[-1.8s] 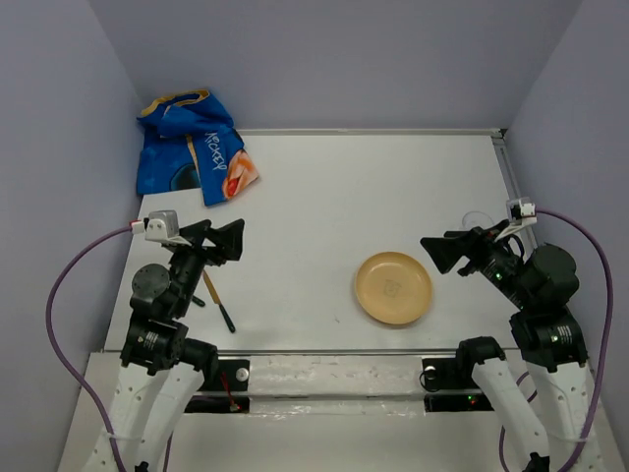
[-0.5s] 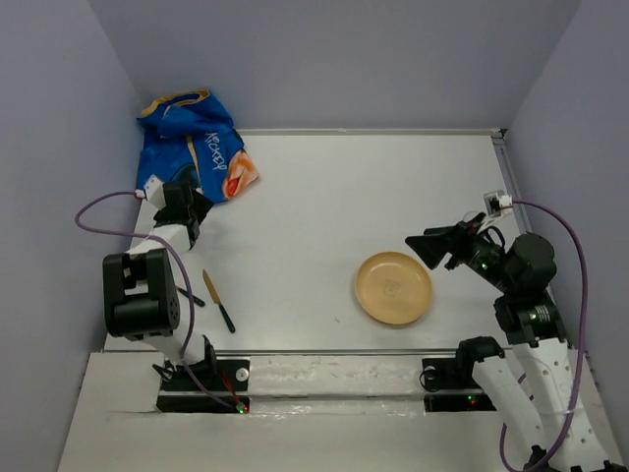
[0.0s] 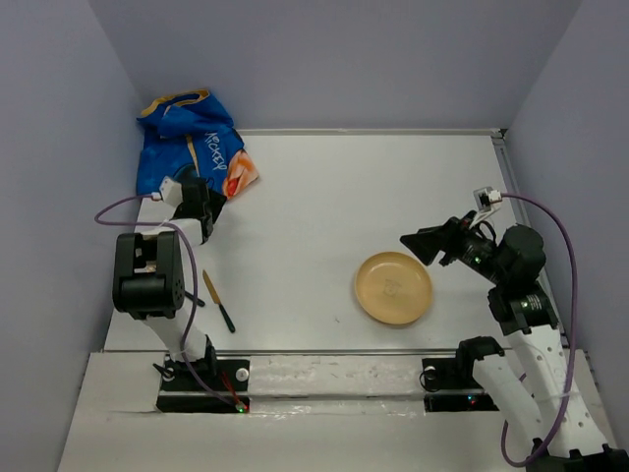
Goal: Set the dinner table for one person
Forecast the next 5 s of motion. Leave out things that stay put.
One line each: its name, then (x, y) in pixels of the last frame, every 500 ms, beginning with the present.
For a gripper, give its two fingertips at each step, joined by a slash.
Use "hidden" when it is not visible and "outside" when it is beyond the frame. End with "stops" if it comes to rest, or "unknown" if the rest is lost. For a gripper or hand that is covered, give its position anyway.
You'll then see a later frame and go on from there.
blue Mickey placemat: (192, 147) (192, 147) (192, 147) (190, 145) (189, 141) (298, 89) (318, 189) (316, 216) (308, 209) (297, 196) (297, 196)
robot's left gripper: (209, 214)/(218, 197) (213, 215)/(218, 200) (212, 209)/(216, 195) (214, 201)/(214, 201) (235, 133)/(235, 133) outside (248, 61)/(248, 61) (225, 166)/(225, 166) (221, 193)/(221, 193) (217, 199)/(217, 199) (218, 210)/(218, 210)
robot's right gripper: (400, 237)/(415, 231) (398, 239)/(412, 233) (396, 240)/(410, 235) (395, 240)/(409, 235) (380, 237)/(393, 234) (348, 199)/(366, 196) (358, 208)/(381, 206) (364, 234)/(390, 235) (364, 212)/(364, 212) (359, 172)/(379, 174) (354, 229)/(369, 233)

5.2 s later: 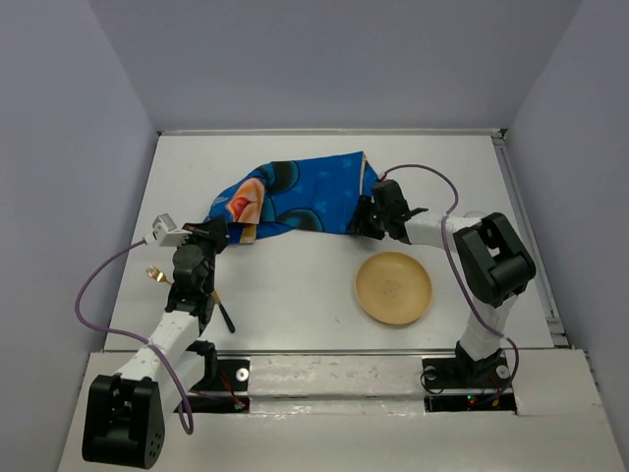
blue Mickey placemat: (297, 196) (297, 196) (297, 196) (300, 198) (313, 218) (316, 197) (310, 116) (315, 177) (317, 193) (318, 199) (320, 206)
robot's left gripper: (220, 214)/(220, 214) (220, 214)/(220, 214) (220, 214)/(220, 214) (221, 213)/(221, 213) (185, 162)/(185, 162) (187, 130)/(187, 130) (180, 81)/(180, 81) (219, 213)/(219, 213) (223, 230)/(223, 230) (223, 239)/(223, 239) (221, 246)/(221, 246)
robot's right gripper: (348, 228)/(360, 231) (356, 229)/(359, 230) (354, 228)/(357, 229) (362, 224)/(362, 224) (431, 138)/(431, 138) (439, 105)/(439, 105) (451, 70)/(451, 70) (425, 191)/(425, 191) (423, 227)/(423, 227) (425, 239)/(425, 239) (428, 251)/(428, 251)

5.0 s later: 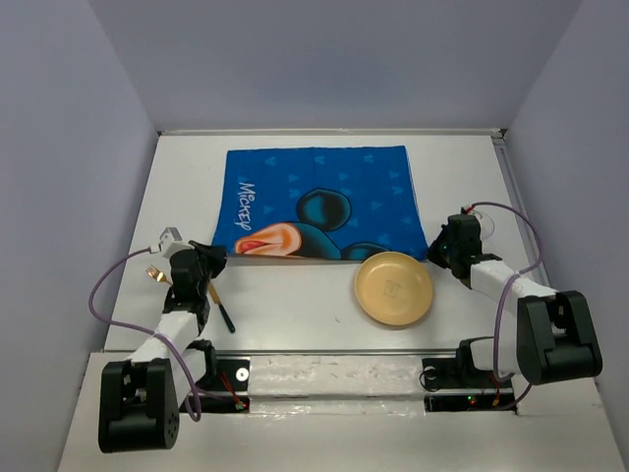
yellow plate: (393, 288) (393, 288) (393, 288) (391, 291) (376, 286) (347, 207) (315, 190) (309, 194) (317, 199) stops
robot's left gripper: (221, 246)/(221, 246) (212, 254)/(225, 240) (210, 220)/(224, 209) (224, 224)/(247, 224) (229, 226)/(255, 229) (216, 216)/(246, 219) (220, 223)/(252, 227) (218, 225)/(249, 227) stops
robot's right gripper: (428, 251)/(428, 251) (426, 249)/(436, 255) (380, 265)/(396, 268) (348, 295)/(358, 293) (342, 302)/(342, 302) (318, 212)/(318, 212) (283, 192)/(283, 192) (283, 206)/(283, 206) (291, 212)/(291, 212) (287, 223)/(300, 213) (335, 184)/(357, 179)

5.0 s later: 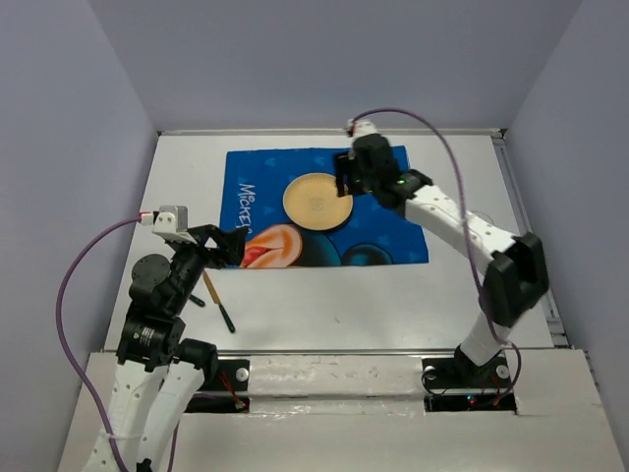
clear glass: (474, 231) (474, 231) (474, 231) (473, 224) (415, 149) (390, 154) (392, 159) stops
robot's left gripper: (214, 225)/(246, 227) (224, 229)/(256, 236) (230, 234)/(260, 244) (232, 235)/(262, 246) (229, 233)/(260, 241) (226, 231)/(257, 237) (224, 230)/(256, 236) (215, 228)/(248, 230) (161, 223)/(198, 213) (141, 237)/(177, 221) (122, 244)/(158, 228)
robot's right gripper: (336, 184)/(357, 179) (458, 184)/(478, 193) (467, 205)/(478, 210) (466, 211)/(466, 211) (409, 141)/(409, 141) (383, 148)/(383, 148) (377, 154)/(386, 153) (365, 141)/(389, 139) (260, 262)/(273, 252) (231, 312)/(240, 301) (216, 320)/(228, 306)

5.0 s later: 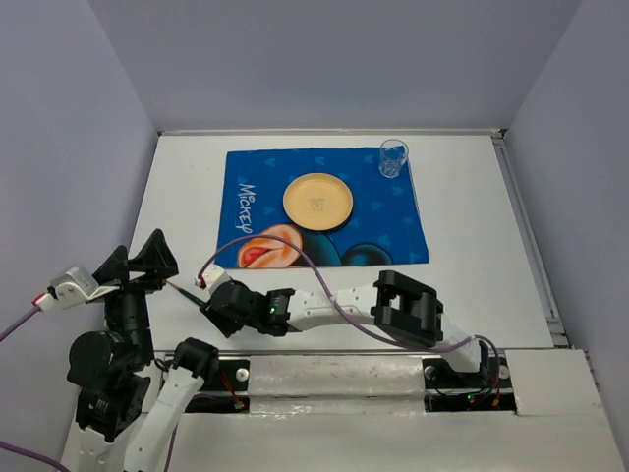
gold knife with dark handle: hidden (218, 301) (210, 307) (219, 300) (298, 215) (389, 206) (387, 206) (382, 212) stops
robot's left gripper: (122, 244)/(158, 228) (132, 250)/(166, 236) (134, 250)/(169, 236) (136, 249)/(170, 236) (137, 248)/(172, 235) (140, 246)/(175, 234) (140, 246)/(175, 234) (140, 246)/(175, 234) (140, 246)/(175, 234) (140, 246)/(175, 234) (144, 243)/(179, 231)
robot's right gripper: (216, 320)/(228, 306) (226, 325)/(234, 316) (229, 320)/(231, 318) (237, 315)/(239, 312) (296, 240)/(300, 239) (393, 223)/(396, 223) (387, 223)/(390, 223) (383, 231)/(386, 231) (380, 231)/(390, 231) (371, 218)/(392, 218) (286, 253)/(306, 244)

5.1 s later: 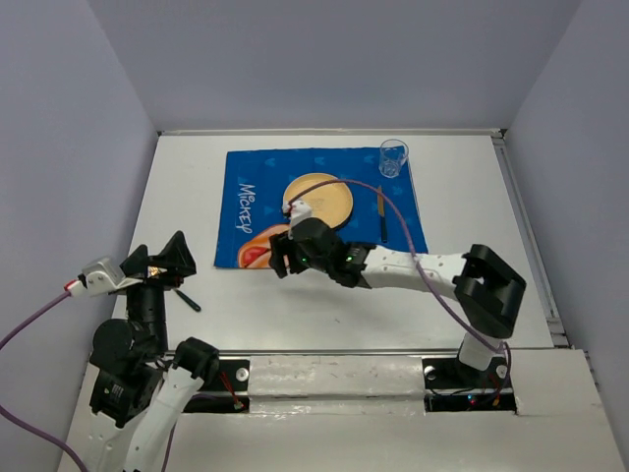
robot's left gripper: (144, 243)/(179, 231) (137, 243)/(171, 230) (105, 245)/(137, 234) (108, 244)/(140, 234) (105, 252)/(136, 241) (113, 252)/(145, 239) (149, 253)/(181, 229) (178, 272)/(199, 251) (189, 300)/(203, 284) (178, 301)/(187, 286) (178, 288)/(179, 287)
robot's right gripper: (270, 260)/(289, 250) (209, 299)/(224, 283) (193, 309)/(207, 292) (190, 322)/(203, 303) (206, 306)/(206, 306) (218, 304)/(218, 304) (236, 299)/(238, 295) (291, 288)/(294, 285) (306, 278)/(309, 275) (313, 275)/(316, 272) (312, 276)/(315, 273)

